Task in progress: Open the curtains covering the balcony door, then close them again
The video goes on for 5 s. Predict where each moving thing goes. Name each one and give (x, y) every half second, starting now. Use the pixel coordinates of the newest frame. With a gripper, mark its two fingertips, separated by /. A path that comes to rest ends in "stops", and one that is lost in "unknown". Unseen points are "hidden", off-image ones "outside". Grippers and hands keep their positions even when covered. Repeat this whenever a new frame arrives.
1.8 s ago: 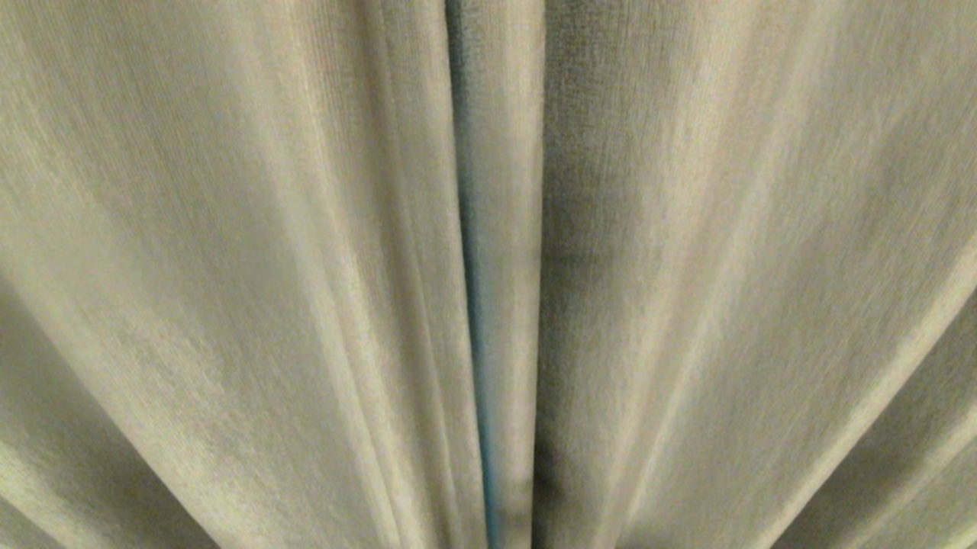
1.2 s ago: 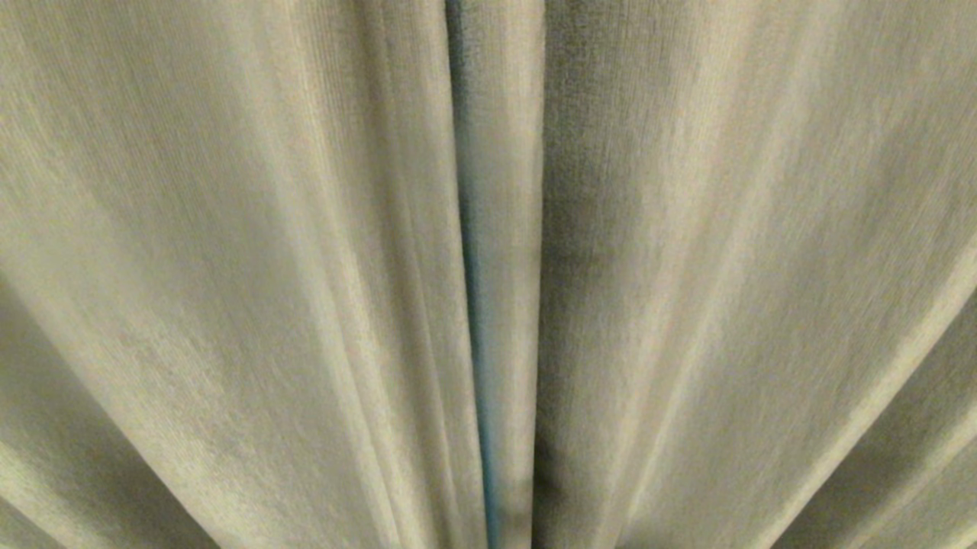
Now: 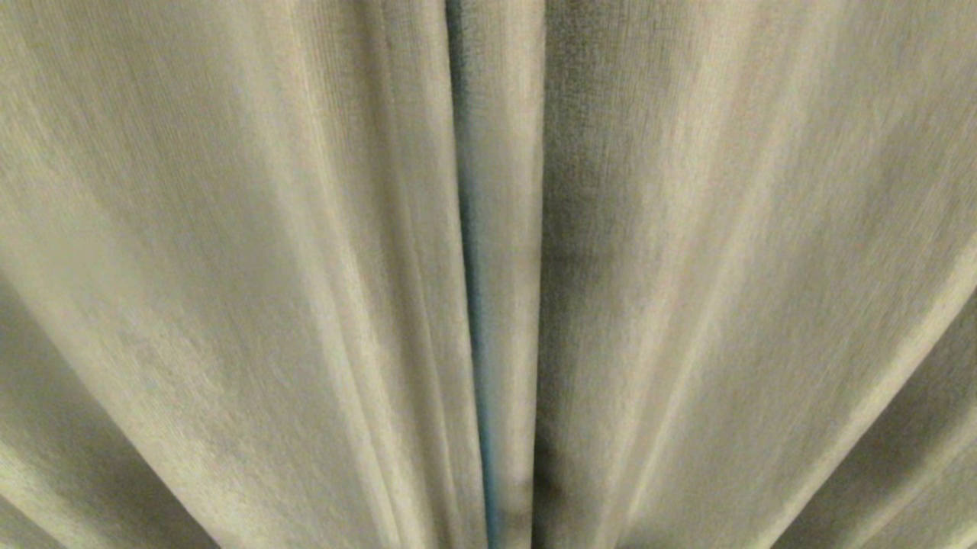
right gripper: outside outside outside (945, 307)/(959, 296) (887, 248)/(902, 236) (854, 217)/(869, 205) (847, 202)/(862, 190) (856, 198)/(872, 187) (872, 193)/(886, 182) (891, 187)/(904, 177) (954, 180)/(963, 171)

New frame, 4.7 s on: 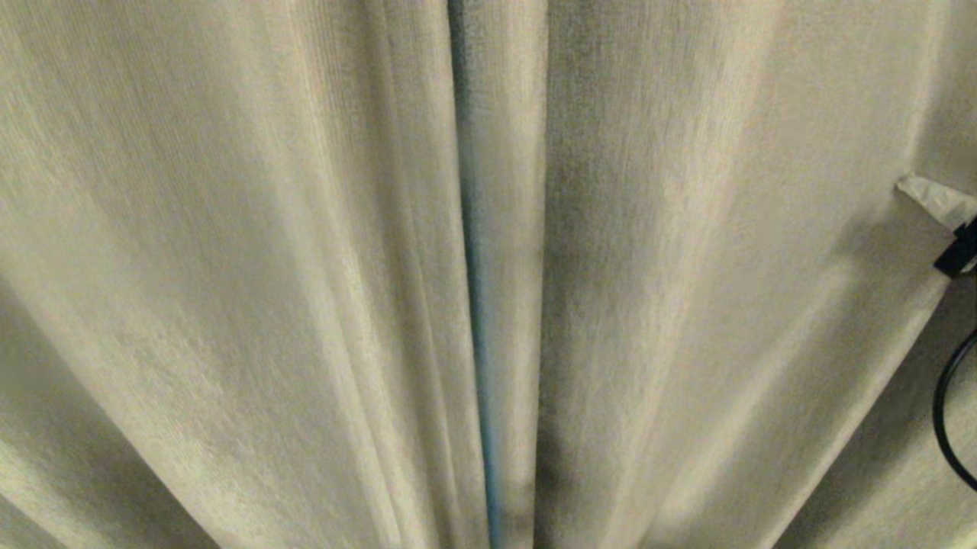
tan blackout curtain: (235, 279) (236, 279) (238, 279) (245, 279) (207, 292) (165, 307) (120, 340) (87, 411) (67, 463) (51, 492) (40, 508)
tan blackout curtain: (724, 271) (726, 271) (728, 271) (737, 271) (760, 277) (785, 282) (806, 289) (825, 303) (854, 329) (875, 367) (889, 408)
sheer white curtain: hidden hidden hidden hidden hidden hidden (255, 274) (227, 276) (221, 279) (225, 281) (232, 282)
sheer white curtain: hidden hidden hidden hidden hidden hidden (695, 271) (695, 271) (701, 271) (713, 271) (725, 271)
right gripper: (898, 185)/(910, 175) (954, 180)/(963, 171) outside outside outside outside outside outside outside outside outside

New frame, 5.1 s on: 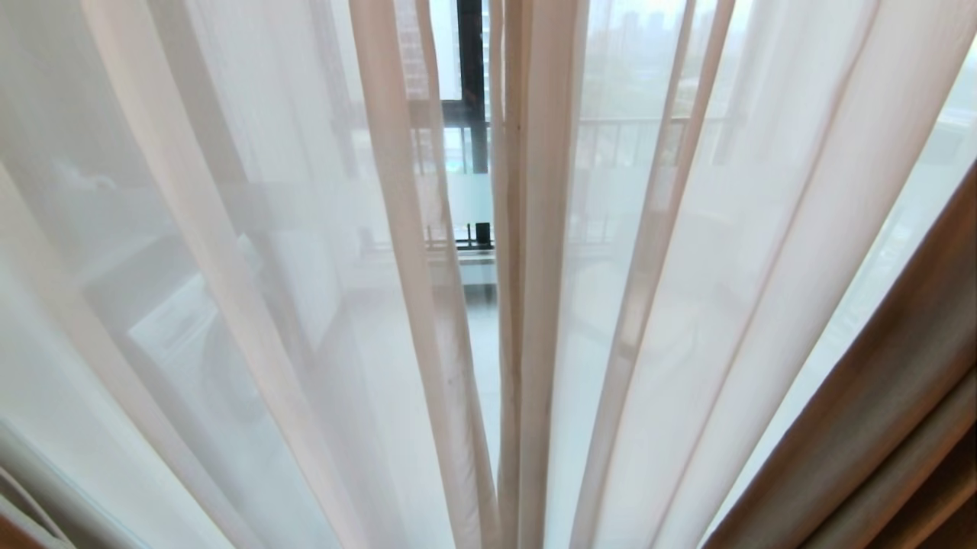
tan blackout curtain: (37, 512) (24, 523) (16, 532) (10, 539) (12, 535) hidden hidden hidden (11, 540) (11, 540) hidden
tan blackout curtain: (893, 419) (896, 440) (922, 488) (948, 521) (957, 527) (954, 526) (951, 525) (950, 526) (950, 525) (952, 527) (962, 534)

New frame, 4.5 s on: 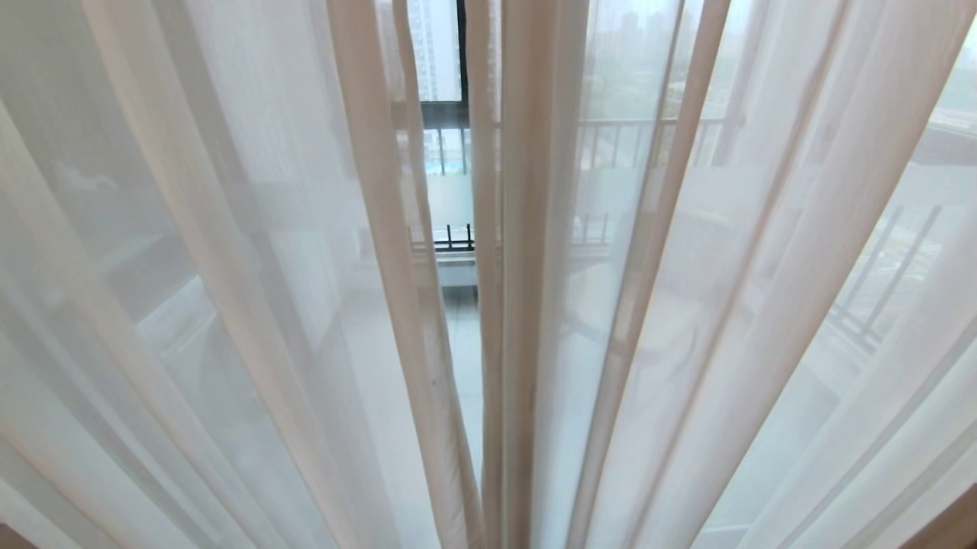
left gripper: outside outside outside outside outside outside outside outside (169, 99)/(173, 119) (234, 94)/(237, 112) (322, 86)/(324, 102)

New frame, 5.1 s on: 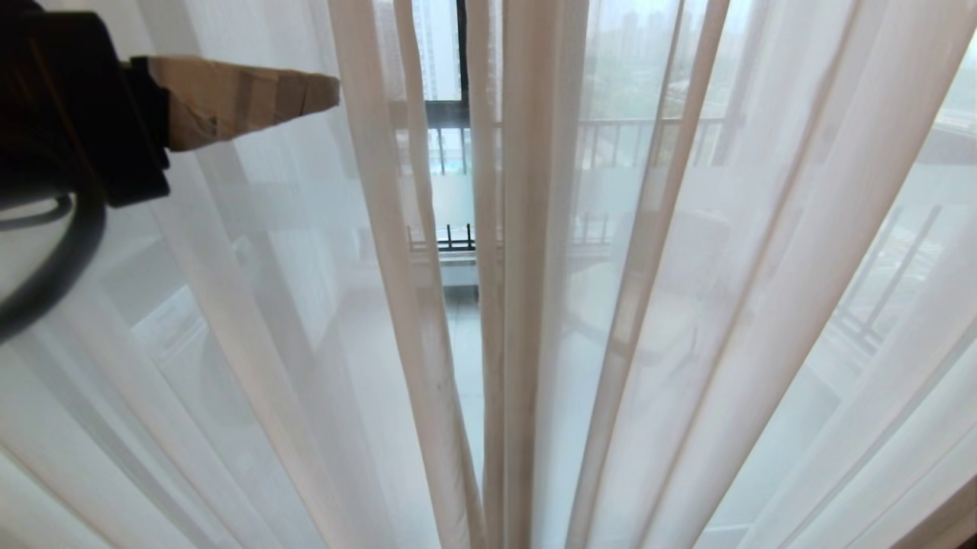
sheer white curtain: (224, 284) (224, 284) (224, 284) (222, 285) (220, 287) (213, 290) (206, 293) (181, 304) (156, 313) (132, 321) (119, 323)
left gripper: (337, 84)/(339, 99) (399, 58)/(400, 73) (447, 99)/(449, 111) (440, 95)/(440, 107) (432, 92)/(432, 102) (400, 90)/(400, 101) (368, 88)/(368, 99) (266, 68)/(266, 79) (184, 66)/(184, 77) (112, 74)/(112, 84) (80, 85)/(80, 96)

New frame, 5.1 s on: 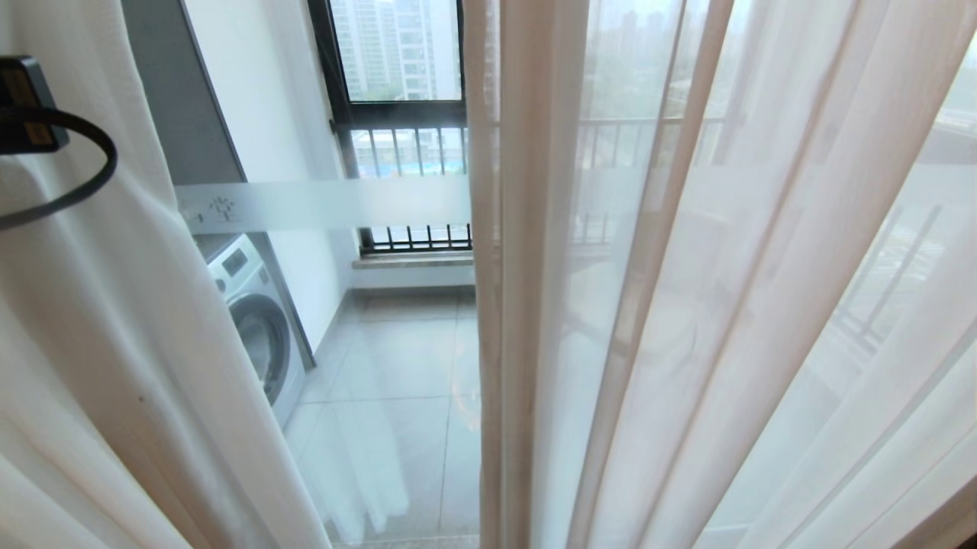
sheer white curtain: (118, 323) (118, 327) (127, 332) (125, 328) (124, 324) (127, 318) (131, 316) (131, 318) (127, 322) (120, 329) (107, 348)
sheer white curtain: (725, 271) (727, 272) (759, 278) (802, 293) (845, 308) (877, 348) (897, 400) (905, 435) (912, 455) (914, 465) (914, 465)
left gripper: (76, 88)/(76, 99) (64, 105)/(64, 115) (64, 117)/(64, 128) (61, 122)/(61, 133) (58, 127)/(58, 138) (57, 130)/(57, 141) (53, 133)/(53, 143) (42, 136)/(42, 147) (23, 141)/(23, 152) outside outside

